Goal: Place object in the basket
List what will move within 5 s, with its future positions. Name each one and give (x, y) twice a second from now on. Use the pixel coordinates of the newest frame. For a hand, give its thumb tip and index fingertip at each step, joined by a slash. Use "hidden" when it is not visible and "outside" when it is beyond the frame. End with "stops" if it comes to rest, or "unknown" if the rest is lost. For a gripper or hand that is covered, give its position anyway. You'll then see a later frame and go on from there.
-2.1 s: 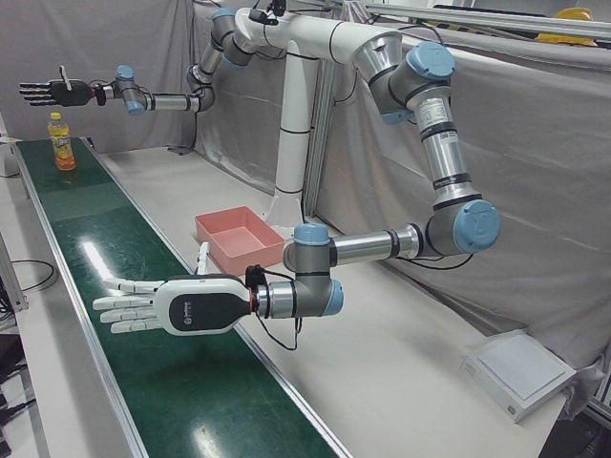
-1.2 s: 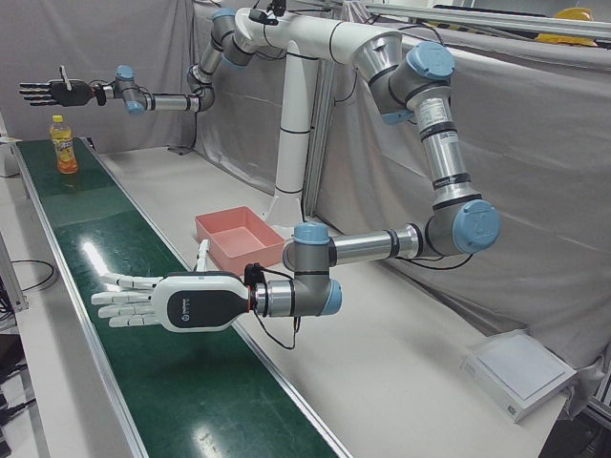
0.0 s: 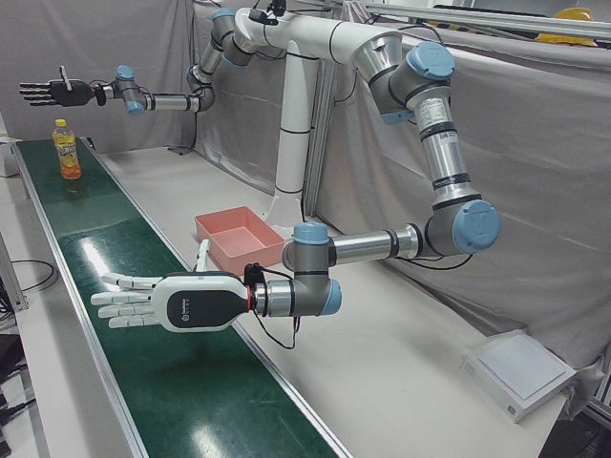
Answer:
orange drink bottle with yellow cap: (67, 151) (68, 153) (69, 155) (70, 156) (72, 158) (73, 160) (75, 163) (76, 165) (78, 167) (79, 170) (81, 172)
right robot hand (white): (206, 241)/(102, 278) (206, 241)/(102, 278) (205, 241)/(102, 279) (204, 240)/(101, 276) (204, 239)/(99, 274) (203, 239)/(98, 272) (203, 239)/(97, 271) (202, 239)/(95, 270) stops

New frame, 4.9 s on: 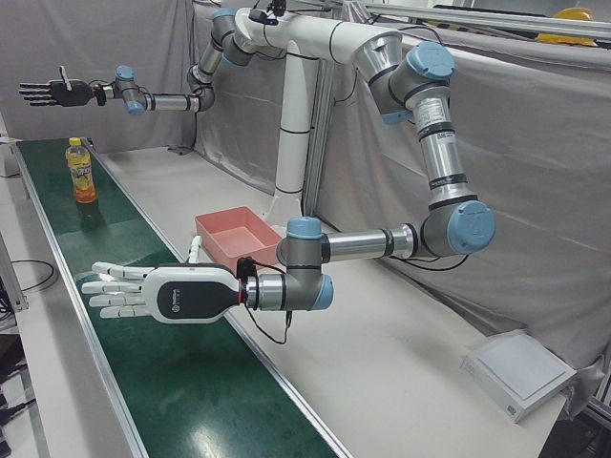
orange drink bottle with yellow cap: (80, 172) (82, 174) (84, 177) (86, 179) (88, 182) (90, 185) (91, 188) (93, 191) (95, 194) (97, 197) (99, 199)
right robot hand (white): (198, 238)/(94, 267) (197, 237)/(94, 267) (197, 237)/(94, 266) (197, 237)/(94, 267) (197, 238)/(94, 268) (196, 239)/(94, 268) (196, 239)/(94, 268) (196, 239)/(94, 267) (186, 229)/(84, 254) (175, 219)/(75, 241) (165, 210)/(66, 228)

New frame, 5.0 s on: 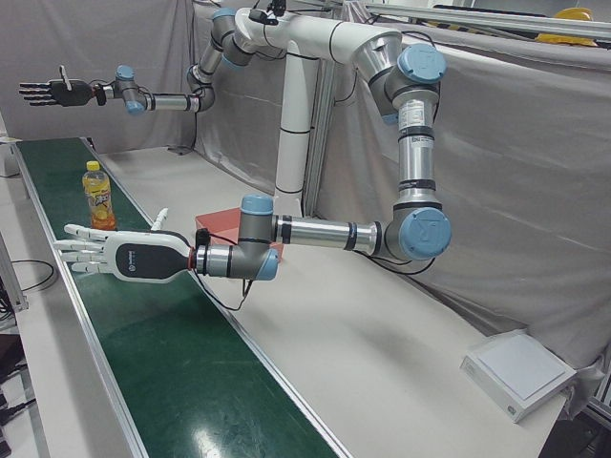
orange drink bottle with yellow cap: (99, 199) (102, 203) (104, 206) (106, 210) (109, 213) (111, 217) (112, 219) (113, 221) (120, 210) (128, 198) (154, 189)
right robot hand (white): (165, 210)/(66, 228) (161, 205)/(64, 222) (156, 201)/(63, 216) (151, 198)/(60, 212) (146, 196)/(56, 210) (141, 194)/(52, 208) (139, 193)/(58, 205) (138, 192)/(68, 201) (140, 184)/(83, 190) (142, 176)/(99, 179) (165, 169)/(131, 171)

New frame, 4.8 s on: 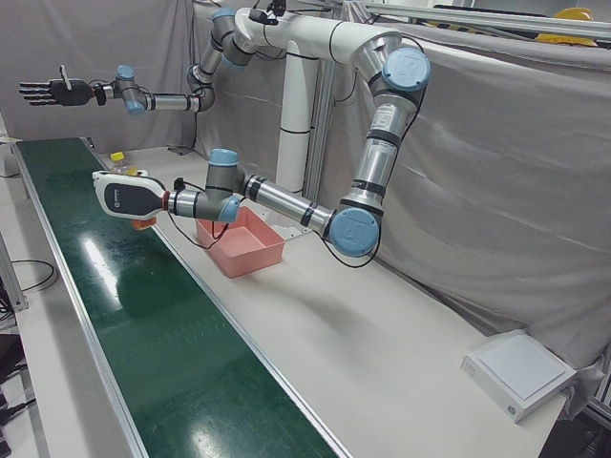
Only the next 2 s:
orange drink bottle with yellow cap: (132, 193) (176, 186) (205, 186) (218, 194) (231, 202)
right robot hand (white): (143, 172)/(107, 174) (186, 166)/(155, 169) (215, 166)/(184, 171) (229, 171)/(193, 180) (243, 176)/(202, 189)

